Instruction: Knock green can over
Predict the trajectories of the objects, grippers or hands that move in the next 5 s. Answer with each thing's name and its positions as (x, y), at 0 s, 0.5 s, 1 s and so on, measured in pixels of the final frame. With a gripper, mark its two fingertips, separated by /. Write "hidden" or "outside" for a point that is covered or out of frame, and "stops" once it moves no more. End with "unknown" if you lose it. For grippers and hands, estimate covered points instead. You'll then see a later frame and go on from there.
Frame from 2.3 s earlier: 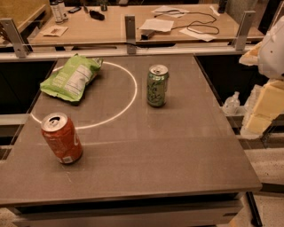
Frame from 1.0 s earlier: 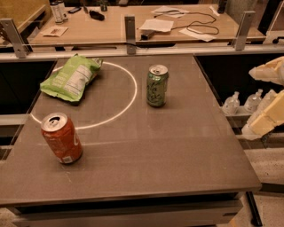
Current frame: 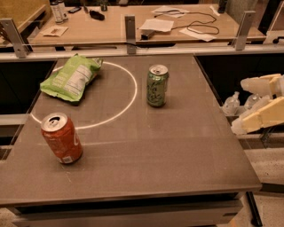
robot gripper: (233, 129)/(241, 83) (220, 130)/(230, 88) (208, 127)/(222, 89) (200, 120)/(218, 88) (197, 117)/(216, 88) (192, 115)/(206, 85) (185, 113)/(196, 79) (174, 109)/(185, 74) (163, 104)/(174, 70) (156, 102)/(167, 68) (148, 98)/(159, 69)

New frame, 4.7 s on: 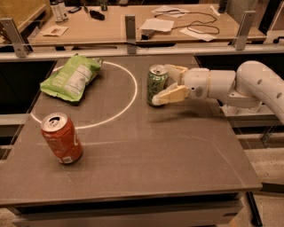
green can: (157, 86) (156, 86) (154, 88) (160, 80) (167, 73) (168, 70) (168, 67) (171, 63) (172, 59) (169, 58) (160, 59)
robot gripper: (153, 101)/(164, 67) (146, 97)/(157, 71) (142, 94)/(150, 76) (148, 87)/(158, 68) (154, 81)/(165, 59) (154, 79)/(165, 57) (154, 78)/(164, 54) (156, 74)/(165, 49) (158, 71)/(163, 45) (159, 70)/(158, 44) (158, 74)/(148, 48)

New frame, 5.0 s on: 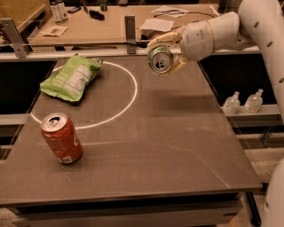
green can: (160, 59) (167, 72) (175, 80) (176, 91) (174, 102) (171, 108) (170, 114) (169, 115) (170, 113) (168, 112) (165, 115)
robot gripper: (158, 74)/(148, 48) (170, 87)/(152, 66) (180, 96)/(160, 77) (181, 108)/(161, 87) (178, 118)/(159, 97) (176, 125)/(156, 104) (175, 130)/(155, 110) (175, 132)/(155, 112) (175, 129)/(155, 108) (178, 129)/(150, 98) (186, 134)/(143, 80)

